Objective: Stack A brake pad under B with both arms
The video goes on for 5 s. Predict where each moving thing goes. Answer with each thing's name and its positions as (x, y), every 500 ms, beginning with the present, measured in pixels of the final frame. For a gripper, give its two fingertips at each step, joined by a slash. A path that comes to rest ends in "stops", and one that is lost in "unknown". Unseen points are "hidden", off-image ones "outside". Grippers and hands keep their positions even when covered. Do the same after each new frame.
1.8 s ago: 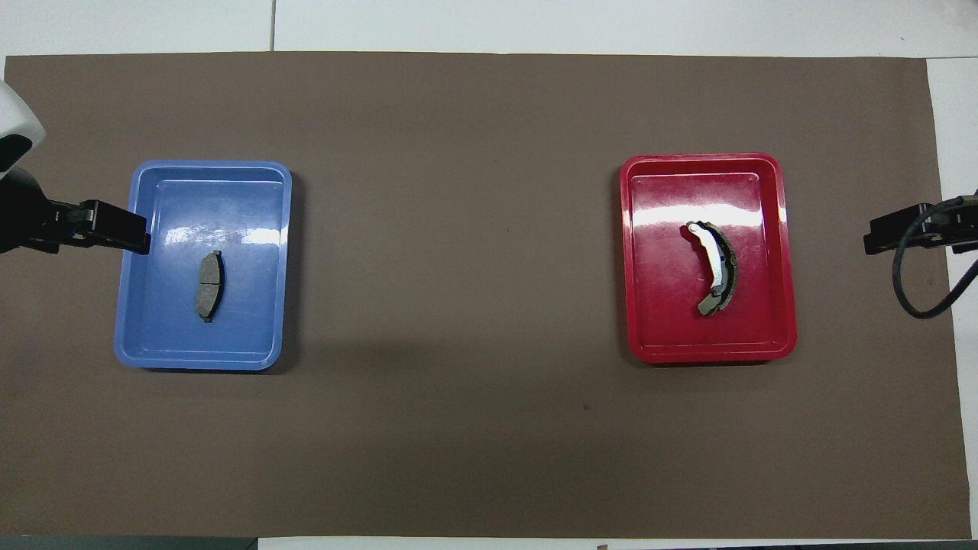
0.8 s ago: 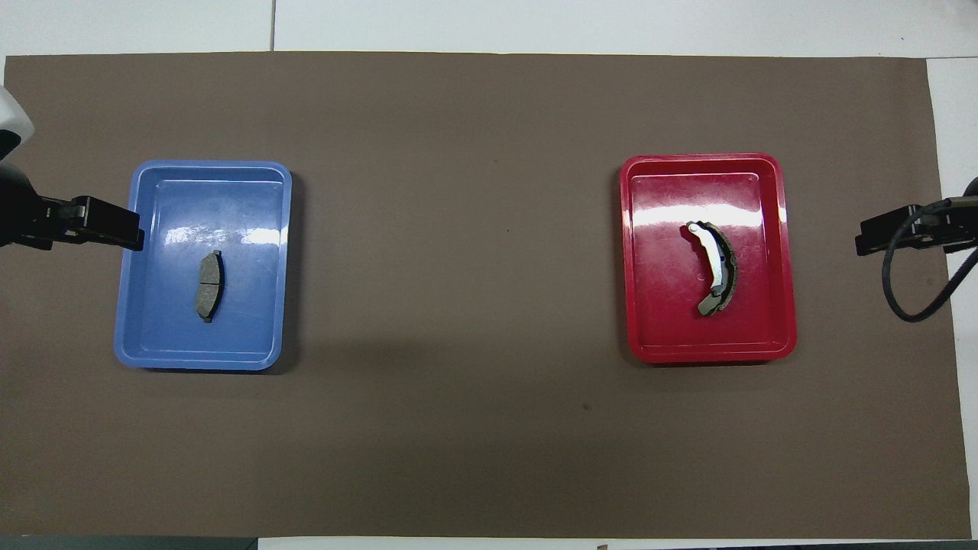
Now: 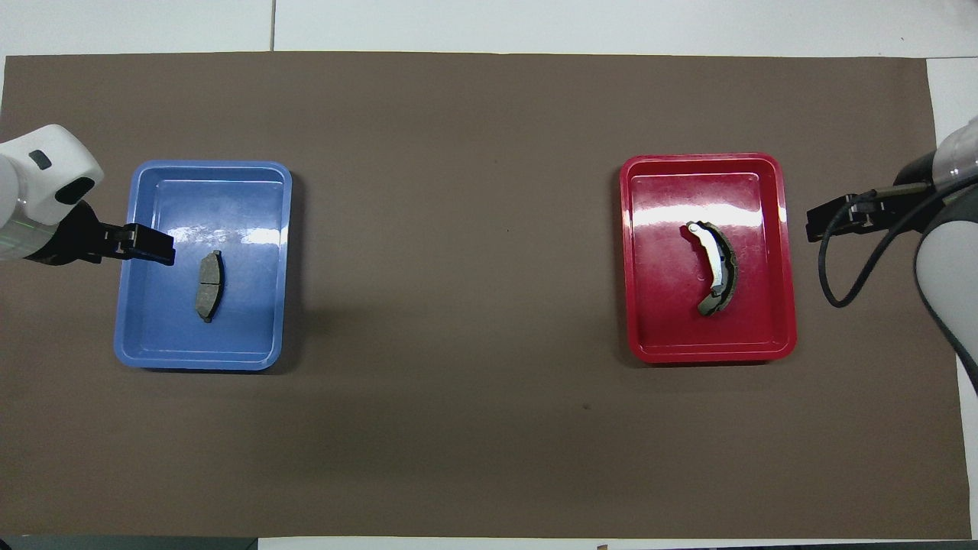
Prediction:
small grey brake pad: (209, 286) (209, 286) (209, 286) (209, 286) (207, 285) (206, 278) (261, 247) (358, 255) hidden hidden hidden
curved brake shoe: (714, 267) (714, 267) (714, 267) (714, 267) (714, 267) (714, 267) (714, 267) (714, 267) (724, 259) (751, 250) (767, 247)
robot's left gripper: (166, 255)/(97, 254) (208, 268)/(148, 267) (227, 279)/(173, 276) (234, 282)/(183, 279) (221, 282)/(196, 280) (205, 272)/(181, 271) (234, 231)/(208, 232) (372, 237)/(345, 241) (449, 272)/(422, 275) (508, 283)/(484, 286) (518, 285)/(496, 288)
robot's right gripper: (886, 225)/(810, 232) (819, 225)/(755, 231) (751, 247)/(698, 254) (740, 253)/(691, 259) (738, 260)/(694, 265) (738, 263)/(699, 268) (733, 264)/(703, 268) (729, 265)/(706, 268) (736, 258)/(712, 261) (769, 247)/(742, 251) (786, 246)/(760, 250)

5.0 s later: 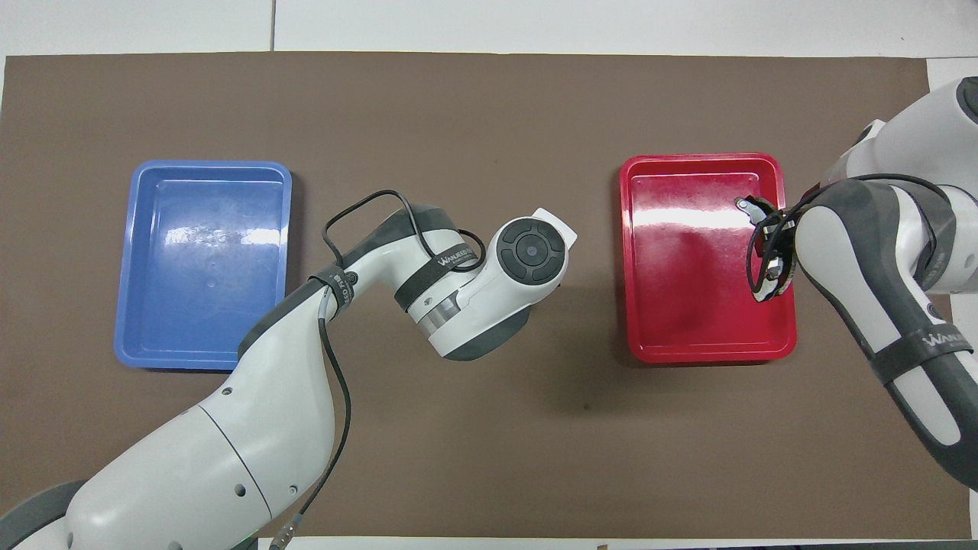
curved brake shoe: (767, 247) (766, 247) (761, 247) (748, 246) (675, 235) (576, 239) (516, 260) (516, 264) (510, 270) (506, 273) (503, 276)
robot's left gripper: (519, 284)/(496, 287) (517, 282)/(495, 285) (517, 259)/(483, 265) (501, 230)/(447, 239) (394, 220)/(323, 222) (184, 217)/(93, 219) (118, 244)/(28, 249) (124, 248)/(37, 252) stops
robot's right gripper: (785, 246)/(760, 250) (783, 246)/(757, 250) (779, 246)/(753, 250) (766, 244)/(740, 249) (692, 232)/(664, 237) (590, 240)/(563, 242) (534, 256)/(509, 259) (535, 259)/(511, 263) (530, 265)/(507, 269) (525, 269)/(502, 273) (523, 272)/(499, 276)

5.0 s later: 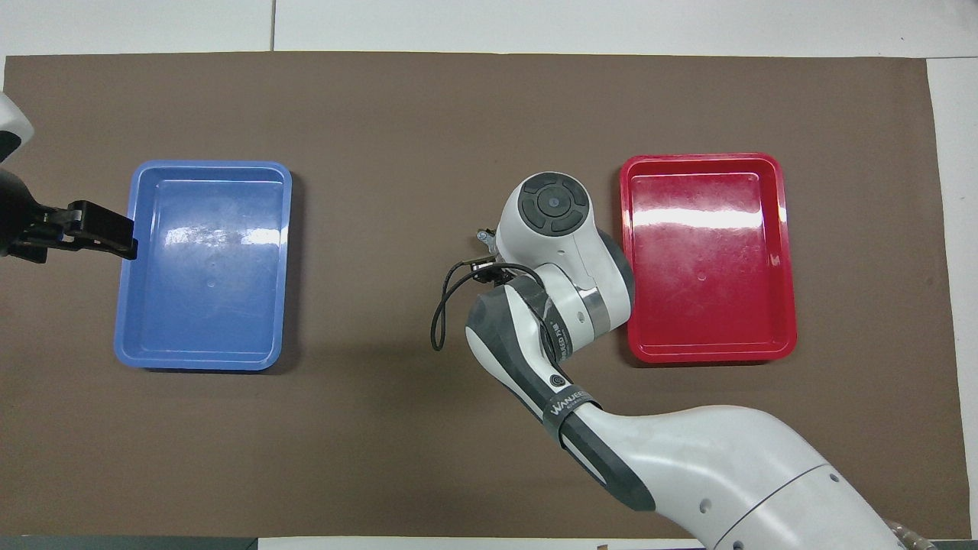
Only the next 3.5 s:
robot's right gripper: (523, 272)/(499, 276) (525, 274)/(501, 278) (527, 275)/(489, 282) (548, 253)/(493, 261) (701, 232)/(635, 233) (858, 253)/(780, 243) (904, 253)/(824, 249) (940, 260)/(858, 251)

